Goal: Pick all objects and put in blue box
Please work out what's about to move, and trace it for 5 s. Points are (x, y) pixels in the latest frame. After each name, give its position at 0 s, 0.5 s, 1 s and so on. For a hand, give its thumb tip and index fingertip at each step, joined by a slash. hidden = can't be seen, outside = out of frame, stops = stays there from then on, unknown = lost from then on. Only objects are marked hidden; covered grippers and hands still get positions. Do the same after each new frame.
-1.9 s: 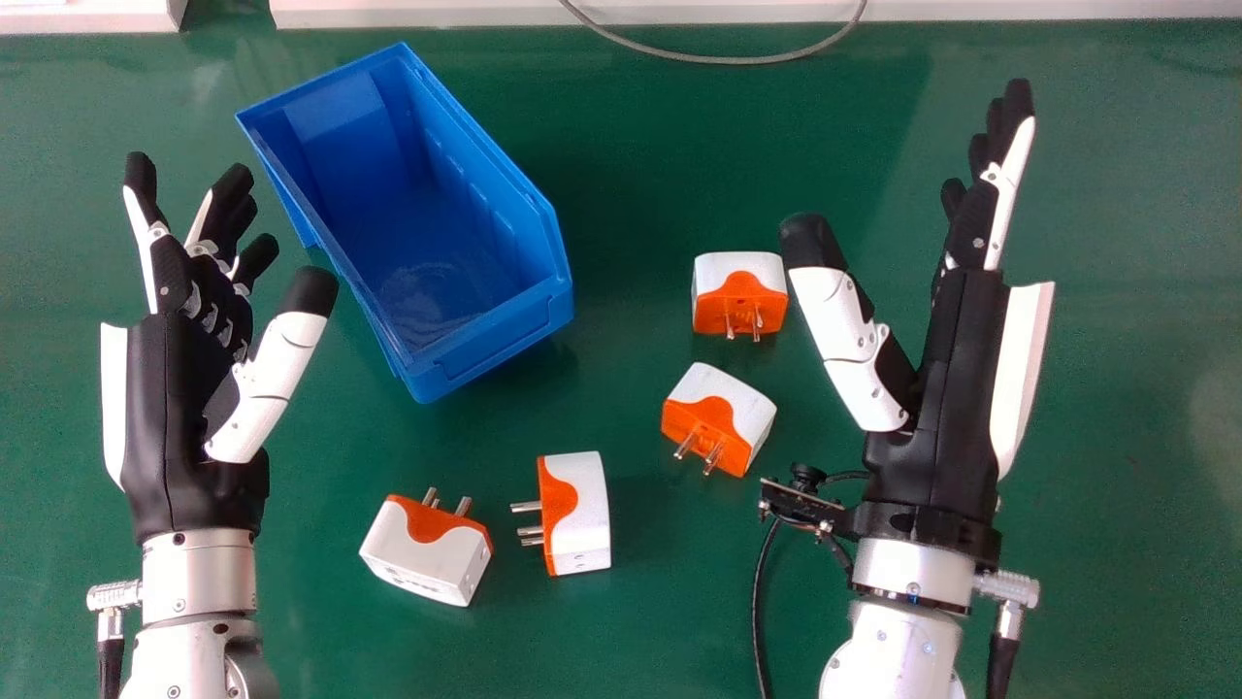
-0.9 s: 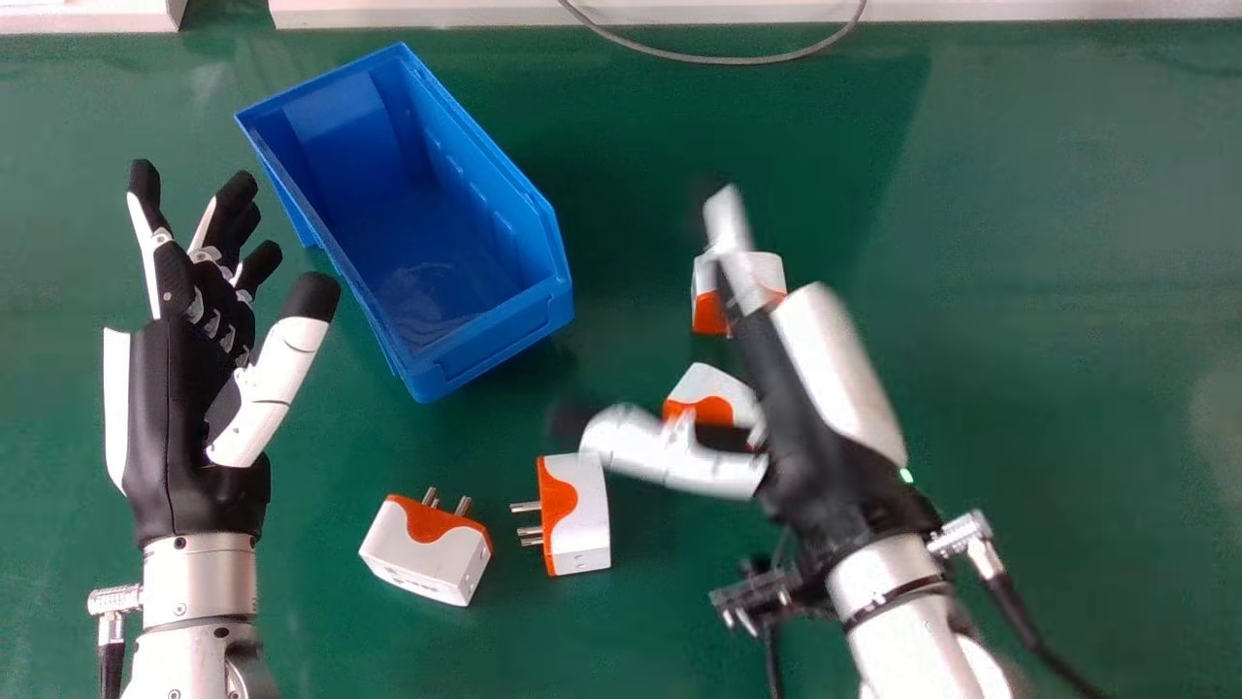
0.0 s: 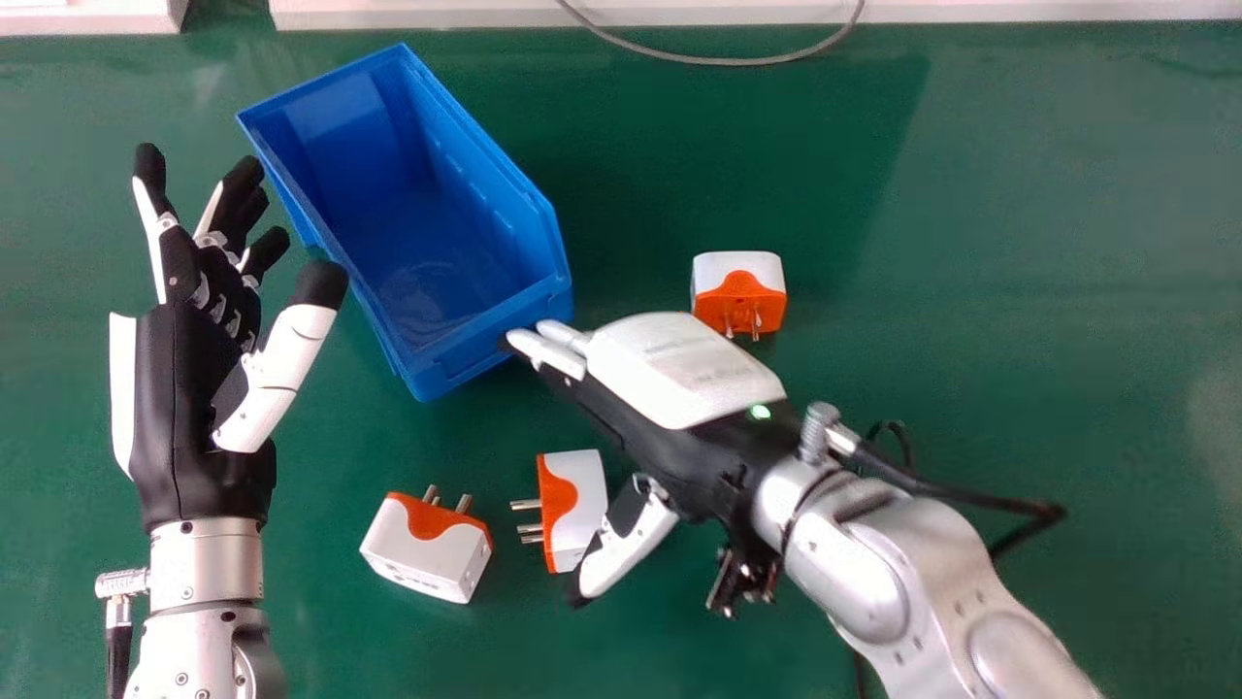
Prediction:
white and orange plug adapter: (572, 513) (570, 511) (572, 519) (574, 520) (544, 325) (487, 194) (452, 223) (434, 237) (434, 231) (423, 231) (419, 231)
right robot hand: (576, 598)/(501, 340) (568, 597)/(496, 407) (563, 606)/(504, 467) (555, 608)/(510, 480) (510, 425)/(480, 279) (452, 287)/(419, 142) (430, 309)/(380, 181) (426, 304)/(345, 168) (442, 279)/(367, 88) (451, 282)/(469, 22) (605, 466)/(639, 179)

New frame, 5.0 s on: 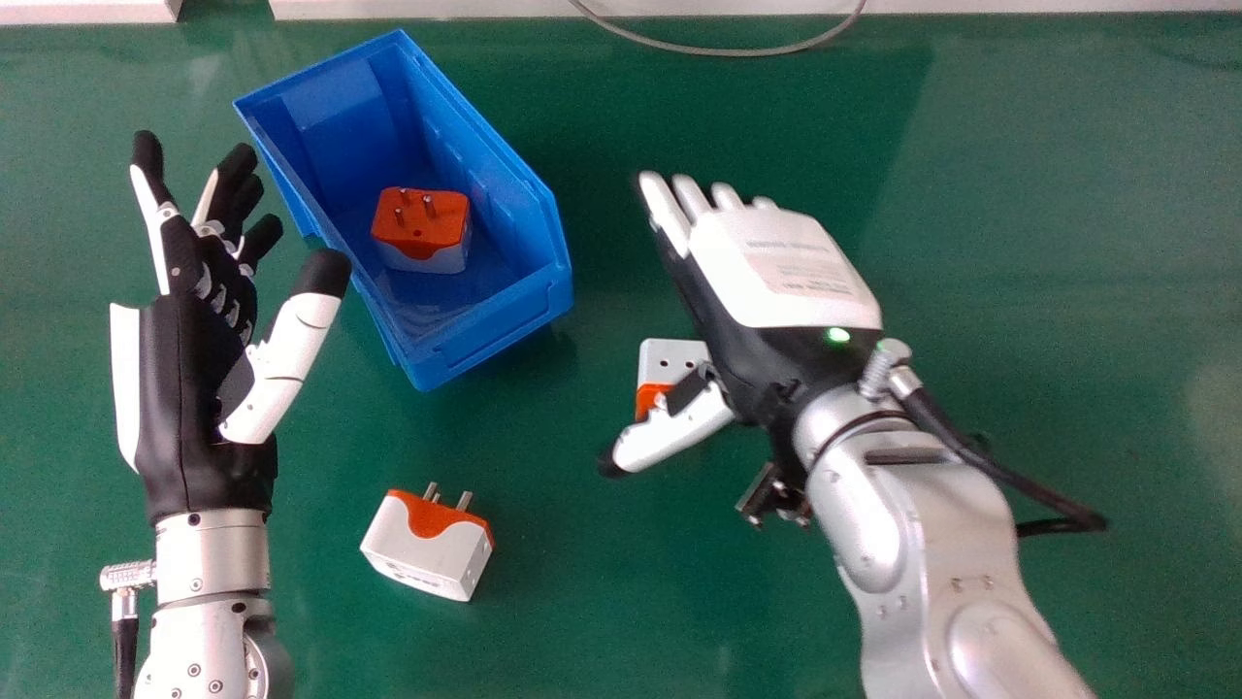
white and orange plug adapter: (675, 394) (675, 394) (665, 387) (644, 390) (606, 388) (569, 284) (455, 196) (411, 184) (442, 243) (462, 272) (462, 272)
white and orange plug adapter: hidden (739, 295) (740, 280) (745, 268) (761, 266) hidden (761, 266) (761, 266) (761, 266) hidden (757, 260)
right robot hand: (605, 466)/(639, 179) (656, 528)/(650, 324) (641, 490)/(629, 316) (614, 470)/(600, 333) (564, 471)/(559, 362) (514, 379)/(509, 248) (406, 291)/(387, 157) (398, 275)/(348, 148) (373, 268)/(326, 67) (435, 214)/(478, 0) (630, 289)/(714, 72)

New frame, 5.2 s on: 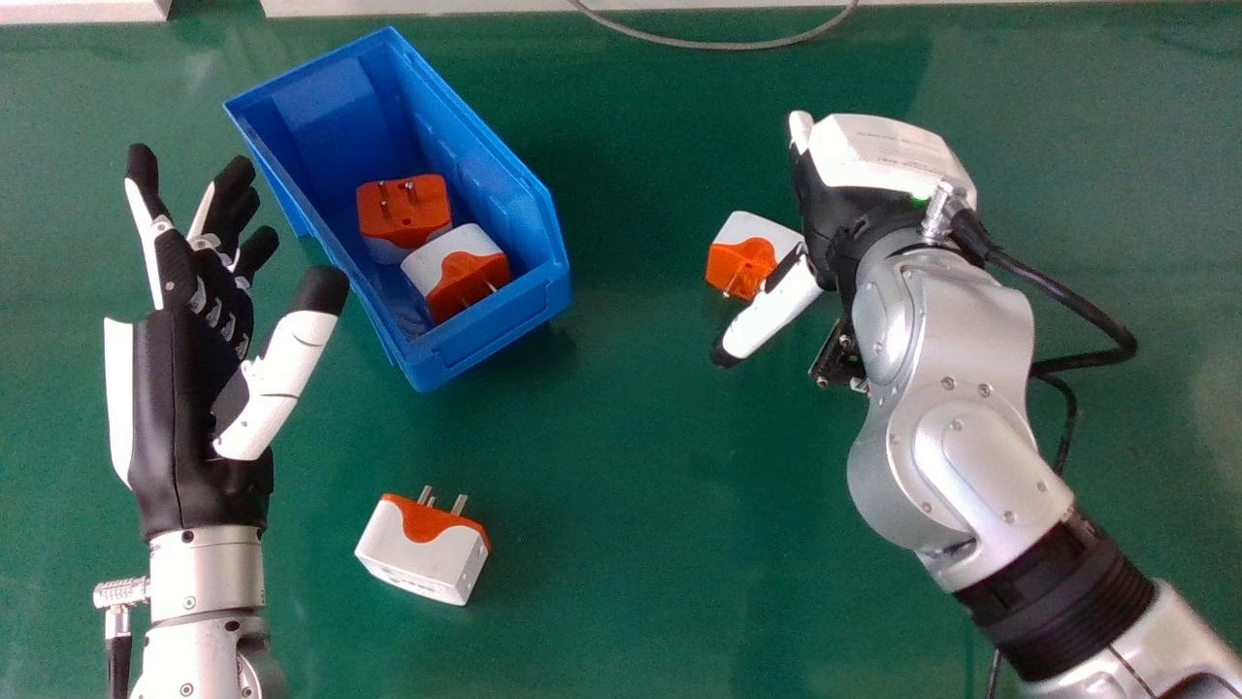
white and orange plug adapter: (757, 260) (751, 262) (718, 295) (699, 315) (699, 315) (699, 315) (699, 315) (699, 315) (699, 346) (699, 394) (699, 394)
right robot hand: (718, 357)/(796, 120) (685, 394)/(718, 200) (662, 346)/(689, 228) (649, 330)/(666, 238) (652, 363)/(653, 223) (654, 396)/(640, 207) (653, 425)/(635, 197) (651, 443)/(644, 215) (649, 439)/(644, 285) (631, 408)/(625, 336) (627, 388)/(618, 311)

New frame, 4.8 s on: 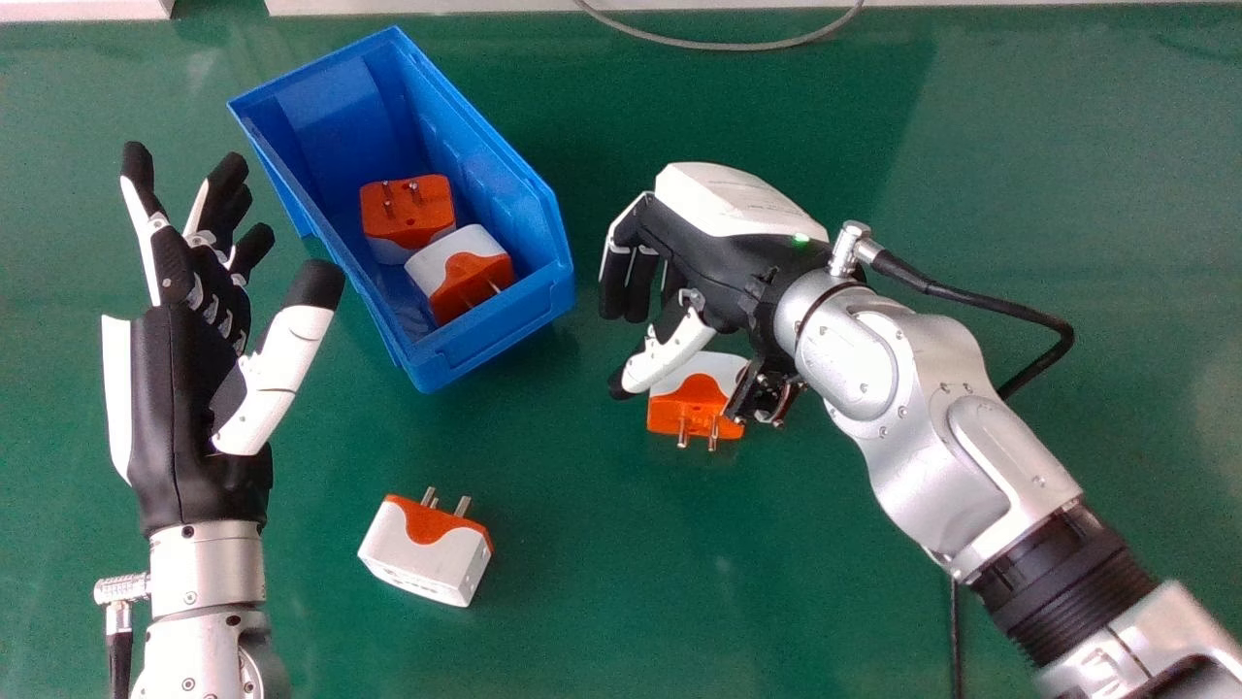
white and orange plug adapter: (699, 394) (699, 394) (699, 394) (699, 394) (697, 390) (693, 404) (682, 417) (662, 377) (640, 314) (537, 194) (435, 138)
right robot hand: (617, 386)/(611, 313) (647, 396)/(632, 301) (686, 456)/(656, 197) (693, 506)/(650, 271) (680, 486)/(642, 311) (655, 469)/(633, 353) (633, 474)/(619, 373) (605, 432)/(596, 326) (572, 367)/(571, 252) (468, 250)/(463, 120) (382, 199)/(366, 80)

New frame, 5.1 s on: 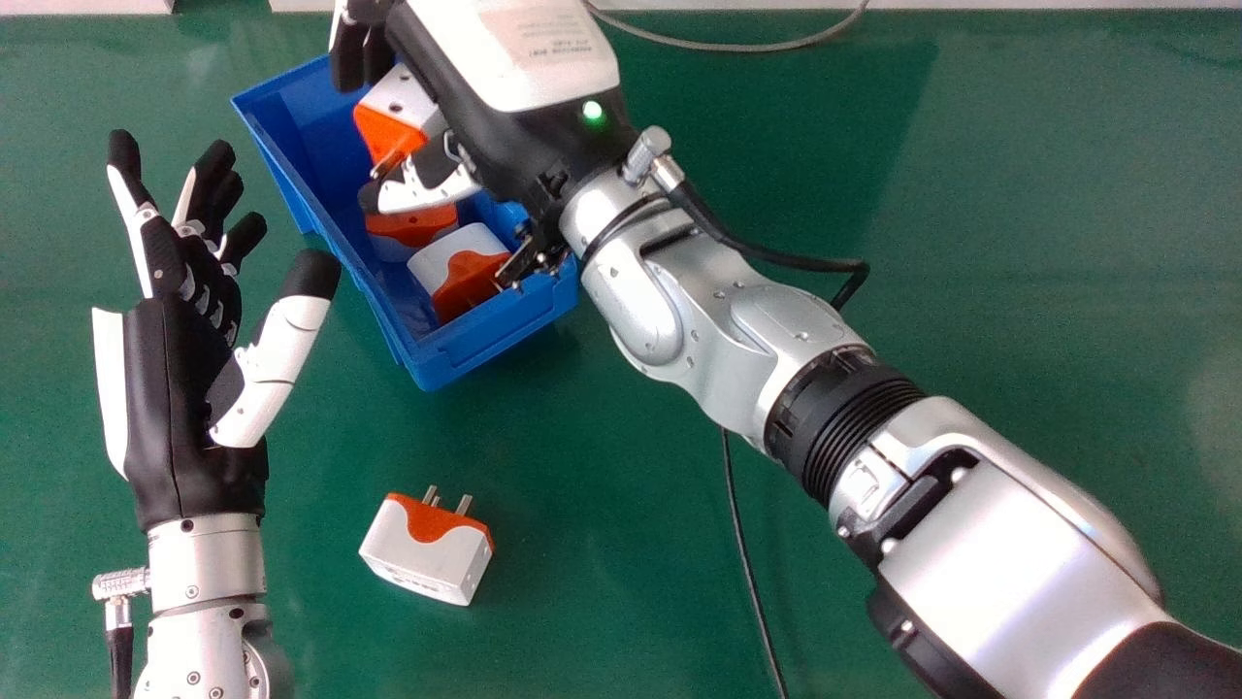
white and orange plug adapter: (413, 136) (391, 197) (392, 258) stops
white and orange plug adapter: (425, 549) (425, 549) (425, 549) (427, 547) (425, 542) (386, 532) (366, 527) (403, 574) (429, 600) (454, 531) (512, 419)
left robot hand: (318, 256)/(120, 136) (318, 258)/(122, 136) (325, 269)/(127, 146) (327, 278)/(132, 160) (326, 277)/(132, 157) stops
right robot hand: (367, 198)/(347, 85) (380, 223)/(342, 27) (387, 244)/(398, 5) (491, 498)/(432, 195) (531, 697)/(370, 482) (481, 697)/(329, 535) (431, 679)/(323, 561) (429, 658)/(419, 587) (436, 676)/(434, 592) (450, 612)/(462, 520) (482, 508)/(527, 409)

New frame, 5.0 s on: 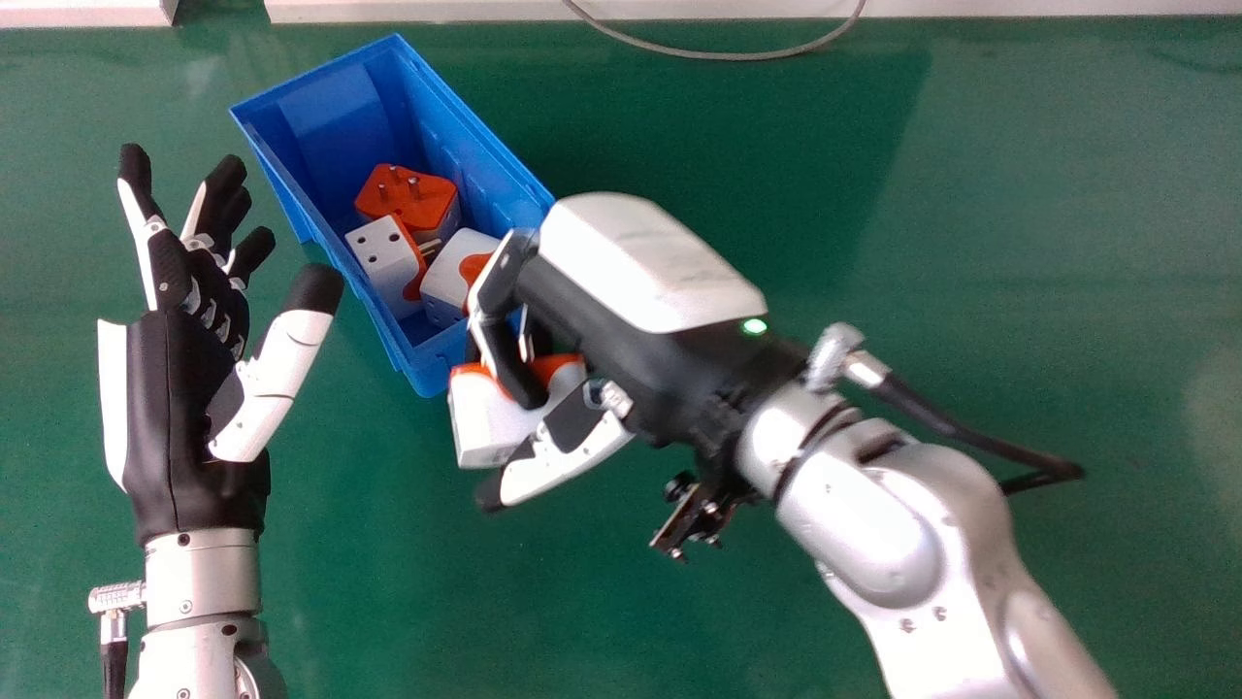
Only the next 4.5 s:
white and orange plug adapter: (518, 410) (512, 281) (464, 128) (431, 183) (433, 200) stops
right robot hand: (485, 499)/(534, 400) (473, 365)/(525, 276) (427, 204)/(470, 128) (415, 258)/(439, 181) (450, 266)/(376, 126) (441, 252)/(334, 12) (505, 262)/(631, 0) (763, 256)/(1001, 99) (823, 225)/(1017, 107) (823, 222)/(1022, 105)

